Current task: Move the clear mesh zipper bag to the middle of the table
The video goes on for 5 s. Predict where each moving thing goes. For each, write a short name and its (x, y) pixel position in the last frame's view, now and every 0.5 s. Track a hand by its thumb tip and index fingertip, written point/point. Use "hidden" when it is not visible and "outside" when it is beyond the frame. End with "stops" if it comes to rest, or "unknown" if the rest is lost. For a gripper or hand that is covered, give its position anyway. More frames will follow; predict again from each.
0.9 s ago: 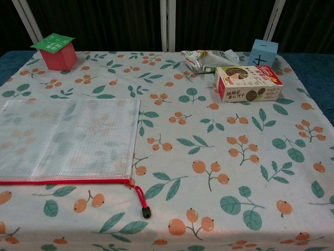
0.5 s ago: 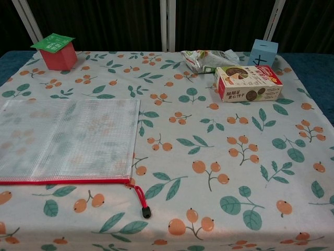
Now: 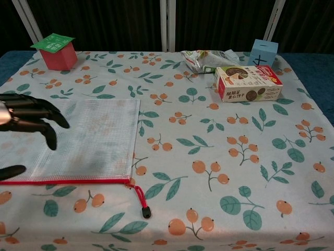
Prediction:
clear mesh bag with red zipper: (62, 142) (62, 142) (62, 142) (62, 142) (62, 141) (59, 135) (44, 125) (44, 111) (52, 104) (57, 104) (59, 105)
left robot hand: (25, 168)/(54, 149) (109, 188)/(130, 176) (131, 195)/(147, 186) (129, 196)/(138, 190) (128, 195)/(131, 191) (126, 170)/(128, 166) (101, 116)/(102, 110) (81, 70)/(79, 63) (75, 48)/(71, 42) (75, 43)/(71, 37) (72, 44)/(68, 38)
right robot hand: outside outside outside outside outside outside (259, 61)/(245, 3) (199, 64)/(171, 14) (128, 66)/(101, 16) (92, 64)/(79, 10) (83, 60)/(77, 13)

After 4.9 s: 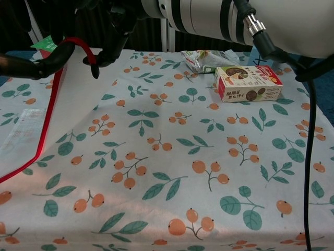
clear mesh bag with red zipper: (58, 105) (62, 104) (72, 95) (94, 70) (98, 59) (106, 50) (123, 47) (133, 49) (146, 56) (157, 89) (168, 129)
left robot hand: (73, 43)/(68, 38) (70, 47)/(66, 41) (58, 40)/(55, 35) (59, 45)/(57, 40) (59, 58)/(57, 53) (57, 91)/(55, 86) (64, 125)/(63, 120) (70, 141)/(70, 137) (63, 143)/(67, 118) (33, 117)/(33, 76) (8, 92)/(0, 58)
right robot hand: (83, 61)/(77, 11) (78, 52)/(75, 22) (73, 34)/(74, 30) (72, 11)/(76, 10) outside outside outside outside outside (190, 47)/(174, 27) (244, 115)/(199, 65)

